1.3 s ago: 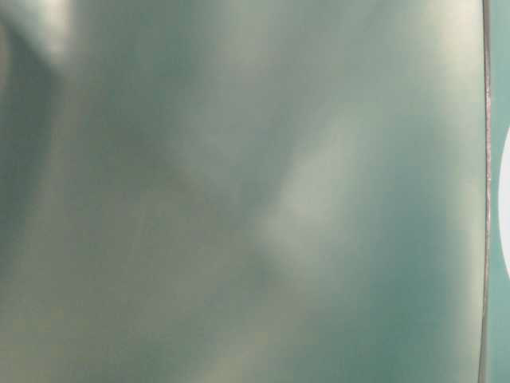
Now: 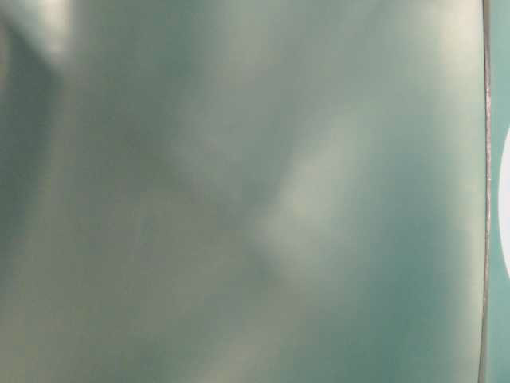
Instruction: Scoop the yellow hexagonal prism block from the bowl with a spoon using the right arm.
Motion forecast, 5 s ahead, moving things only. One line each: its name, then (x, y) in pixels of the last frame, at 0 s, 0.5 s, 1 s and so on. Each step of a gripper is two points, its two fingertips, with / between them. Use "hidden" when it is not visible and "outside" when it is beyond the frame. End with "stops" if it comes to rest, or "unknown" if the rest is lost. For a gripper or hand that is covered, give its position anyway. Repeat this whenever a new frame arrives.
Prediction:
red plastic spoon: hidden hidden hidden hidden hidden hidden hidden (465, 88) (490, 101) (500, 105) (505, 129)
robot's right gripper: outside outside outside outside outside outside outside/(429, 3) (417, 58)/(420, 64) (463, 97)/(460, 99) (508, 100)/(502, 103) outside

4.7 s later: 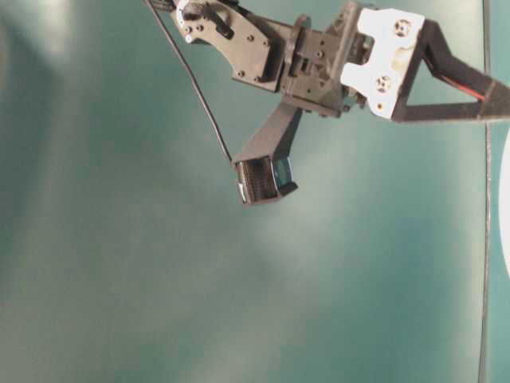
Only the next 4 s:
red plastic spoon: (504, 107) (505, 141) (503, 164) (502, 192) (491, 210) (488, 223) (423, 230) (322, 216) (287, 193)
yellow hexagonal prism block: hidden hidden hidden hidden hidden (508, 291) (434, 288) (319, 262) (284, 227)
robot's right gripper: outside/(507, 112) outside/(507, 153) (503, 179)/(491, 175) (483, 195)/(472, 190) (453, 200)/(446, 195) (445, 211)/(438, 204) (387, 208)/(385, 203) (264, 151)/(271, 155) (265, 133)/(271, 139)

